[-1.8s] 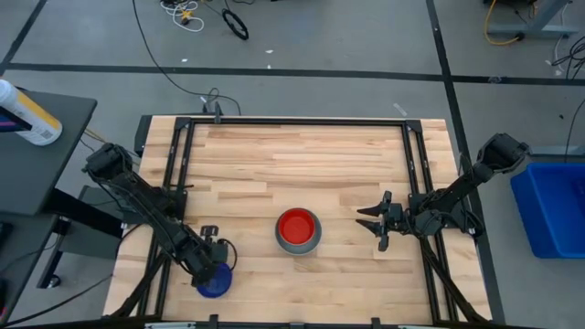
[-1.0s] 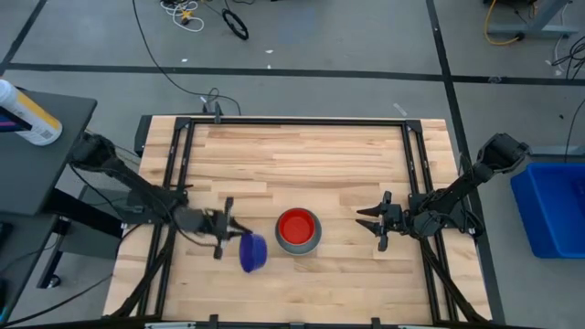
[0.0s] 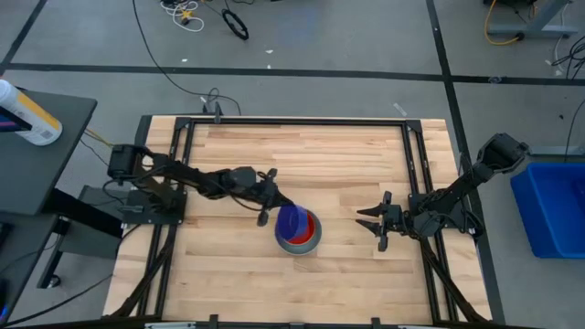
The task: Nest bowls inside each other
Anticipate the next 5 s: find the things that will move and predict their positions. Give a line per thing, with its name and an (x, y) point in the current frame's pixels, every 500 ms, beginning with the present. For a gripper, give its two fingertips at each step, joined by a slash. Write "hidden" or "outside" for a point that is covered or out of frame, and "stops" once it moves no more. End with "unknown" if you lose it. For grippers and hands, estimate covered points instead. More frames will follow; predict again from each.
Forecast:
gray bowl: (298, 232) (297, 232) (294, 230) (289, 228) (288, 227) (288, 223) stops
robot's left gripper: (292, 204)/(292, 204) (294, 205)/(294, 205) (294, 210)/(294, 210) (287, 208)/(287, 208) (288, 207)/(287, 213) (289, 204)/(285, 220) (289, 197)/(285, 214) (288, 182)/(285, 201) (257, 161)/(256, 185) (234, 193)/(232, 215) (227, 225)/(215, 246)
robot's right gripper: (356, 220)/(357, 212) (356, 220)/(357, 212) (356, 221)/(357, 211) (356, 221)/(357, 211) (356, 221)/(357, 211) (356, 221)/(358, 210) (356, 221)/(358, 210) (356, 221)/(358, 210) (358, 218)/(359, 208) (365, 245)/(363, 233) (367, 257)/(361, 243)

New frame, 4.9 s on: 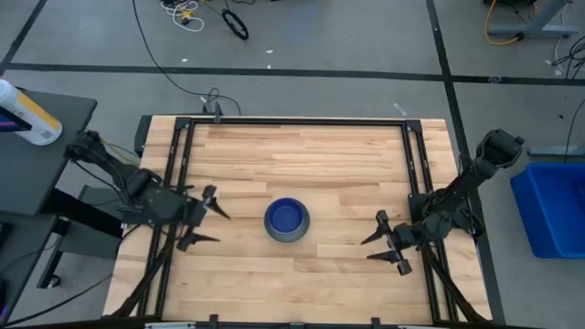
robot's left gripper: (231, 219)/(221, 240) (228, 225)/(218, 244) (210, 239)/(194, 256) (206, 231)/(191, 247) (224, 218)/(214, 235) (233, 199)/(226, 215) (232, 200)/(225, 216) (232, 200)/(225, 216) (232, 200)/(225, 216) (231, 203)/(223, 219) (231, 205)/(222, 221)
robot's right gripper: (366, 258)/(361, 244) (366, 256)/(361, 240) (367, 257)/(361, 240) (367, 258)/(361, 240) (367, 258)/(361, 239) (367, 257)/(361, 240) (384, 260)/(376, 244) (397, 261)/(389, 248) (404, 274)/(392, 261) (376, 245)/(367, 230) (372, 230)/(365, 214)

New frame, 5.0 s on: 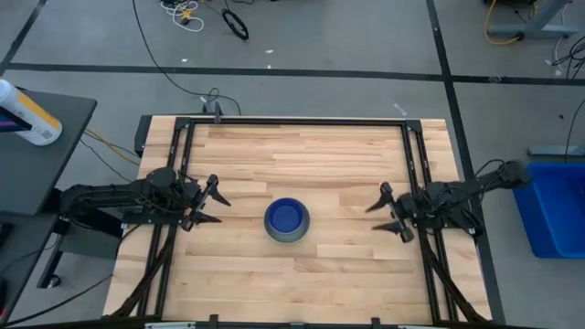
robot's right gripper: (372, 230)/(365, 214) (373, 219)/(369, 201) (372, 220)/(367, 204) (366, 202)/(365, 189) stops

